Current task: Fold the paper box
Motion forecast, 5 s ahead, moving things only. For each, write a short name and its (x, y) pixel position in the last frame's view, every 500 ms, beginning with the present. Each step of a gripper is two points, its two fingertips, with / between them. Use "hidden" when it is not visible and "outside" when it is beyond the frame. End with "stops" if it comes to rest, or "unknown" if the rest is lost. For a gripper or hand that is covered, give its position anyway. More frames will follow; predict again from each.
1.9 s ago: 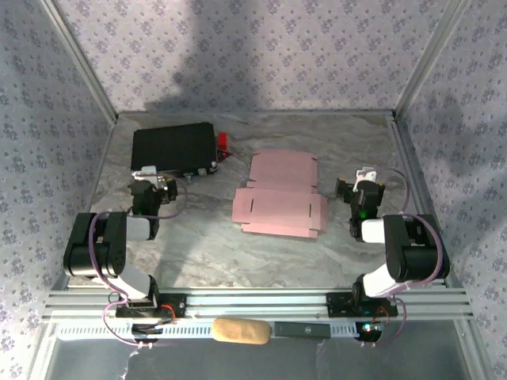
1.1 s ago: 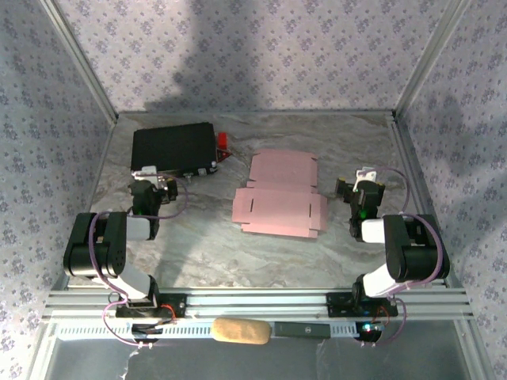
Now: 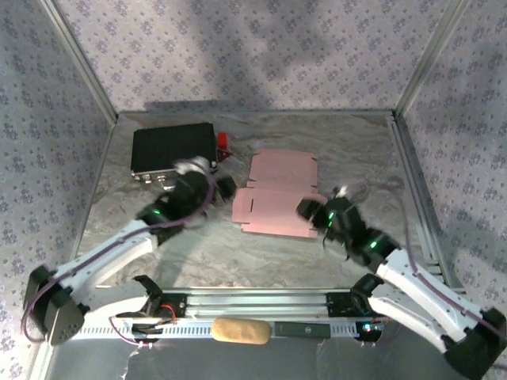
pink paper box: (280, 194) (280, 194) (280, 194) (281, 189) (282, 185) (280, 175) (278, 166) (281, 167) (284, 168) (293, 166) (299, 169)
robot's left gripper: (213, 186)/(230, 180) (224, 211)/(238, 207) (225, 207)/(238, 203) (229, 209)/(241, 205) (230, 211)/(243, 206) (232, 208)/(244, 204) (224, 200)/(239, 198) (213, 198)/(237, 217) (225, 178)/(246, 199) (250, 179)/(250, 179) (251, 154)/(251, 155)
robot's right gripper: (301, 203)/(315, 213) (285, 229)/(293, 243) (284, 223)/(289, 238) (289, 213)/(292, 227) (291, 212)/(294, 225) (286, 212)/(287, 214) (290, 194)/(290, 195) (300, 185)/(300, 185) (300, 184)/(300, 184) (306, 179)/(306, 180) (336, 123)/(341, 143)

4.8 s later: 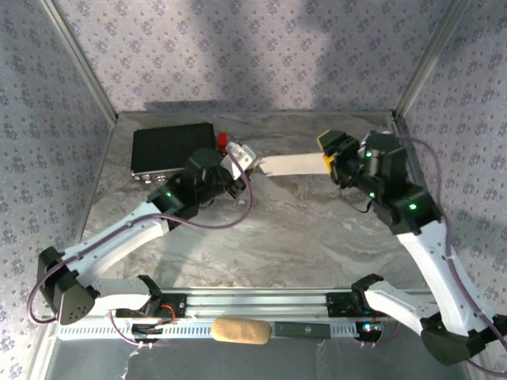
pink paper box: (301, 164) (295, 176) (289, 189) (284, 201) (281, 203) (281, 204) (282, 205) (283, 207) (284, 210) (287, 209) (285, 205)
robot's left gripper: (251, 164)/(251, 164) (247, 177)/(247, 177) (244, 187)/(244, 187) (245, 190)/(245, 190) (243, 190)/(243, 190) (228, 178)/(238, 184) (241, 184)/(245, 187) (244, 186)/(252, 192) (251, 186)/(258, 191) (206, 196)/(212, 195) (234, 198)/(236, 196)
robot's right gripper: (320, 139)/(325, 156) (320, 132)/(328, 155) (275, 150)/(286, 169) (273, 153)/(278, 164) (275, 160)/(277, 164) (278, 167)/(278, 167) (279, 167)/(279, 167) (278, 168)/(279, 168) (279, 171)/(279, 171) (293, 165)/(293, 165) (299, 163)/(299, 164)

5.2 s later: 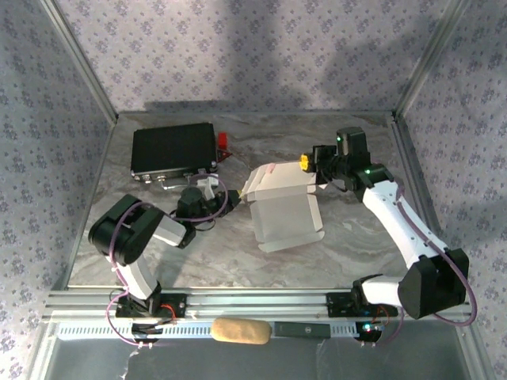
robot's left gripper: (241, 196)/(243, 194) (251, 190)/(253, 188) (256, 193)/(259, 190) (231, 206)/(239, 203) (201, 216)/(209, 214) (210, 220)/(217, 220) (227, 216)/(234, 220) (236, 214)/(244, 220) (241, 211)/(247, 215) (242, 209)/(248, 212) (240, 205)/(246, 208)
robot's right gripper: (301, 160)/(301, 161) (307, 156)/(307, 156) (310, 156)/(310, 156) (297, 160)/(297, 161) (268, 169)/(268, 169) (265, 174)/(265, 174) stops

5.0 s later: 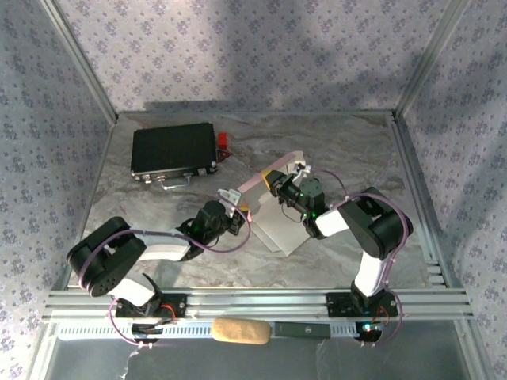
pink paper box: (279, 203) (280, 204) (281, 205) (283, 206) (286, 207) (286, 207) (288, 207) stops
robot's left gripper: (240, 205)/(246, 208) (241, 203)/(248, 205) (228, 197)/(242, 201) (224, 208)/(234, 209) (218, 202)/(230, 206) (229, 218)/(236, 220) (247, 215)/(254, 218) (257, 222)/(268, 225) (250, 221)/(264, 220) (248, 220)/(260, 218) (257, 217)/(268, 214)
robot's right gripper: (263, 174)/(263, 174) (265, 172)/(265, 173) (267, 175)/(267, 175) (276, 179)/(276, 179) (279, 180)/(279, 180) (278, 179)/(278, 180) (278, 178)/(278, 179) (280, 178)/(280, 178) stops

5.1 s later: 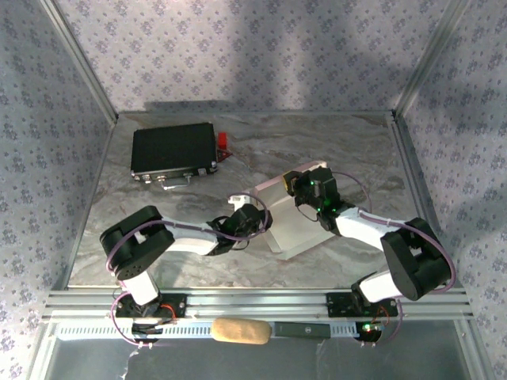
pink paper box: (291, 210) (291, 211) (291, 212) (292, 212) (292, 213) (289, 212) (285, 210) (282, 208) (281, 206) stops
robot's left gripper: (257, 218)/(268, 215) (251, 219)/(264, 216) (252, 225)/(266, 221) (252, 223)/(266, 219) (260, 217)/(272, 214) (265, 216)/(277, 214) (262, 204)/(276, 204) (200, 205)/(208, 204) (220, 207)/(226, 208) (230, 210)/(238, 212) (234, 208)/(243, 212)
robot's right gripper: (283, 176)/(283, 177) (282, 177)/(282, 178) (282, 177)/(282, 178) (282, 177)/(282, 178) (283, 177)/(283, 177) (284, 177)/(284, 177) (285, 177)/(285, 177) (266, 171)/(266, 172) stops

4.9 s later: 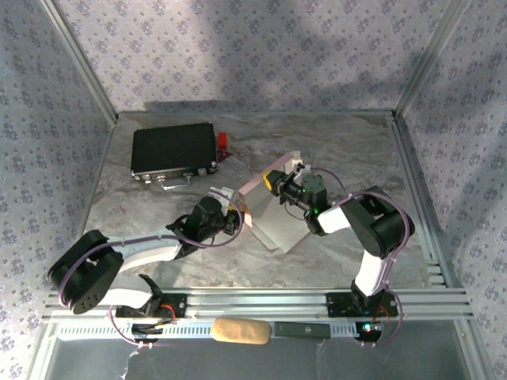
pink paper box: (279, 203) (280, 203) (280, 202) (280, 202) (280, 202) (280, 202) (280, 203) (281, 203) (281, 203) (277, 203) (264, 204)
robot's left gripper: (234, 209)/(242, 212) (234, 206)/(245, 210) (237, 204)/(249, 208) (240, 203)/(250, 205) (244, 202)/(248, 203) (245, 199)/(245, 199) (246, 197)/(247, 197) (245, 195)/(248, 195) (247, 193)/(247, 193) (244, 192)/(244, 192) (227, 194)/(227, 194)
robot's right gripper: (263, 174)/(263, 175) (264, 174)/(264, 175) (264, 174)/(264, 175) (265, 173)/(265, 174) (265, 173)/(265, 173) (267, 172)/(267, 172) (269, 173)/(269, 173) (270, 173)/(270, 174) (271, 173)/(271, 173) (272, 173)/(273, 182) (311, 152)/(316, 164)

